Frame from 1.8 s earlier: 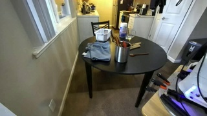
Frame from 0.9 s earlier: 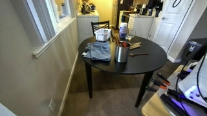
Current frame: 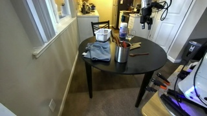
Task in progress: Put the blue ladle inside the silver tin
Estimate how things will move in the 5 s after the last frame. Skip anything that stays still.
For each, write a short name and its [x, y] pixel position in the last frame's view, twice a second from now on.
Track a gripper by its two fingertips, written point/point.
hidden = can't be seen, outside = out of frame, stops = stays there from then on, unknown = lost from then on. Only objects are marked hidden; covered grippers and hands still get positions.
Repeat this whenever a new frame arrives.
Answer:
gripper: [150, 30]/[144, 29] [147, 32]/[143, 33] [141, 32]/[138, 34] [140, 29]/[136, 31] [140, 30]/[136, 31] [139, 32]/[136, 33] [135, 34]/[135, 37] [127, 36]/[128, 39] [125, 40]/[129, 43] [130, 40]/[135, 42] [130, 40]/[135, 42]

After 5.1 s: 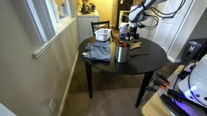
blue ladle with wooden handle: [130, 49] [130, 49] [130, 49] [131, 50] [131, 50] [132, 50] [133, 50] [133, 49] [133, 48] [131, 42] [130, 39]
gripper: [130, 41]/[135, 43] [130, 46]/[136, 47] [130, 47]/[135, 49] [131, 49]/[137, 50] [131, 49]/[138, 51] [131, 49]/[138, 50] [132, 50]/[136, 51] [133, 50]/[135, 50] [132, 49]/[134, 49] [131, 42]/[133, 43] [128, 41]/[130, 41]

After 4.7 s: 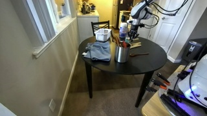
blue ladle with wooden handle: [131, 40] [129, 38] [127, 36] [126, 34] [122, 29] [119, 25] [118, 25] [119, 30] [120, 35] [120, 41] [120, 41]
gripper: [130, 41]/[132, 42] [128, 41]/[129, 41] [128, 40]/[129, 40] [125, 35]/[126, 35] [121, 29]/[122, 29] [117, 26]/[119, 25] [116, 26]/[118, 26] [118, 31]/[119, 31] [119, 33]/[121, 34] [118, 34]/[121, 35] [118, 33]/[124, 35]

